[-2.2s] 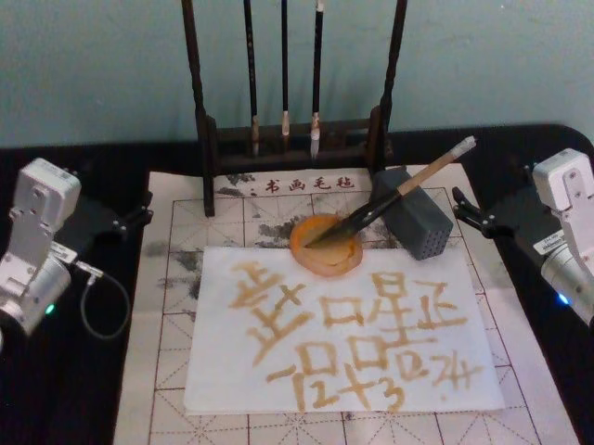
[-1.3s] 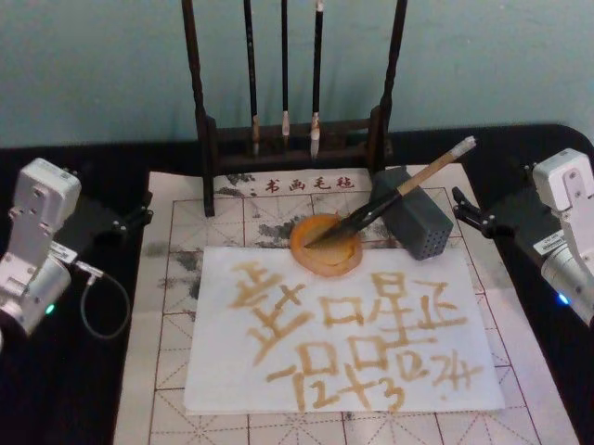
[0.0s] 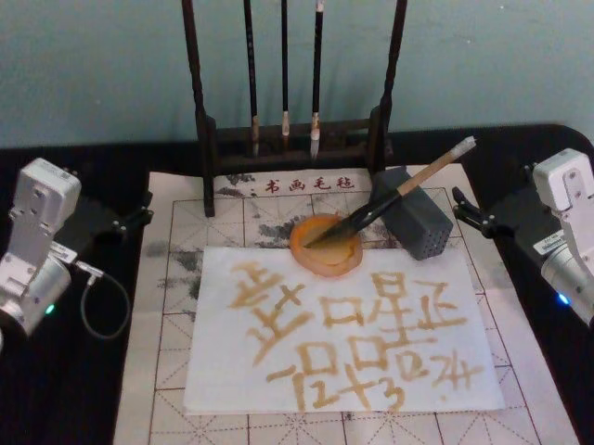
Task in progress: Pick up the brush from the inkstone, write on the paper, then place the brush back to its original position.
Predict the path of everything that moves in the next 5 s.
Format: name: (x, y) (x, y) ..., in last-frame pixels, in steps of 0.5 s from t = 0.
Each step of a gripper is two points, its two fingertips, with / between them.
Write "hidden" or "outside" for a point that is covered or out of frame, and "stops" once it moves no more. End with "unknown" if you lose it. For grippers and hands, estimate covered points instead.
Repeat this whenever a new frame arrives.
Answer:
robot's right gripper: (457, 189)/(511, 159) (457, 189)/(511, 159) (458, 189)/(512, 161) (452, 186)/(502, 177) (437, 168)/(477, 181) (426, 152)/(461, 177) (417, 148)/(449, 177) (417, 144)/(445, 177) stops

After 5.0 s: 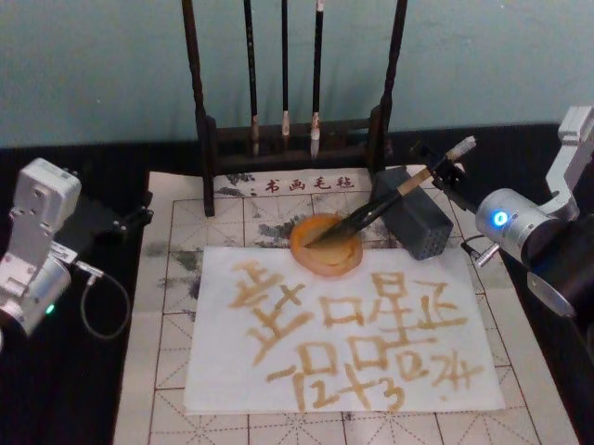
large calligraphy brush with wooden handle: (386, 199) (386, 199) (387, 199) (386, 192) (385, 174) (390, 160) (404, 162) (400, 176) (385, 197) (367, 216) (338, 228)
robot's right gripper: (413, 144)/(441, 177) (417, 149)/(436, 171) (425, 158)/(430, 165) (425, 155)/(430, 161) (421, 128)/(426, 134) (423, 106)/(429, 110) (441, 106)/(449, 107) (428, 122)/(435, 120) (405, 147)/(412, 143) (385, 168)/(392, 163) (354, 170)/(361, 164)

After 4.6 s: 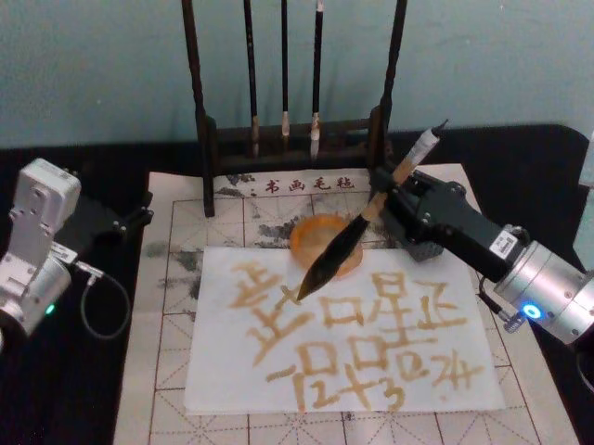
large calligraphy brush with wooden handle: (363, 220) (332, 230) (302, 245) (287, 265) (283, 274) (279, 278) (272, 280) (268, 280) (266, 282) (267, 291) (269, 307)
robot's right gripper: (379, 170)/(386, 165) (347, 171)/(353, 165) (313, 198)/(319, 190) (292, 223)/(298, 213) (286, 235)/(292, 224) (282, 241)/(288, 229) (272, 244)/(278, 232) (266, 245)/(272, 233) (265, 248)/(271, 236) (266, 259)/(271, 247) (269, 276)/(274, 263)

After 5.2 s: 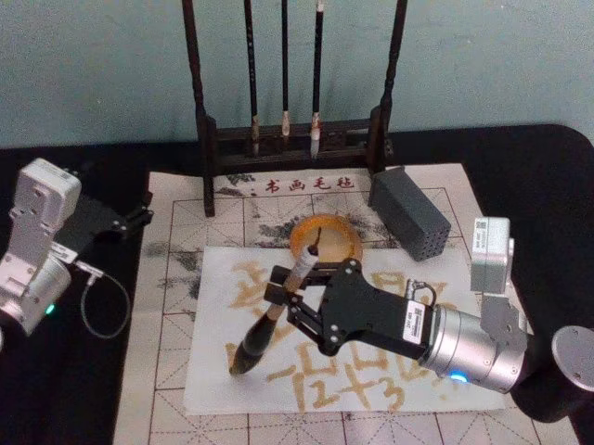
large calligraphy brush with wooden handle: (270, 315) (275, 300) (287, 232) (316, 168) (349, 159) (381, 163) (389, 170) (392, 177) (387, 184) (386, 187) (385, 190)
robot's right gripper: (270, 285)/(275, 272) (276, 276)/(281, 263) (297, 190)/(303, 180) (335, 112)/(342, 108) (381, 89)/(389, 89) (417, 107)/(423, 110) (426, 127)/(432, 132) (429, 133)/(434, 138) (422, 139)/(427, 145) (419, 145)/(425, 151) (420, 145)/(426, 151)

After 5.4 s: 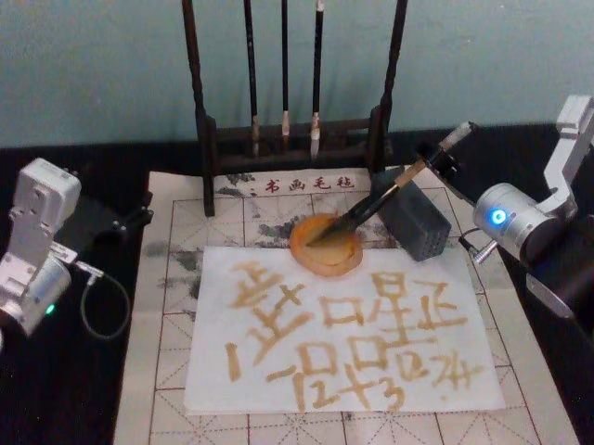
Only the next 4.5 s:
robot's right gripper: (416, 141)/(428, 153) (409, 134)/(434, 160) (407, 132)/(436, 162) (419, 135)/(447, 166) (433, 156)/(462, 183) (406, 185)/(448, 181) (391, 226)/(437, 195) (390, 244)/(434, 210) stops

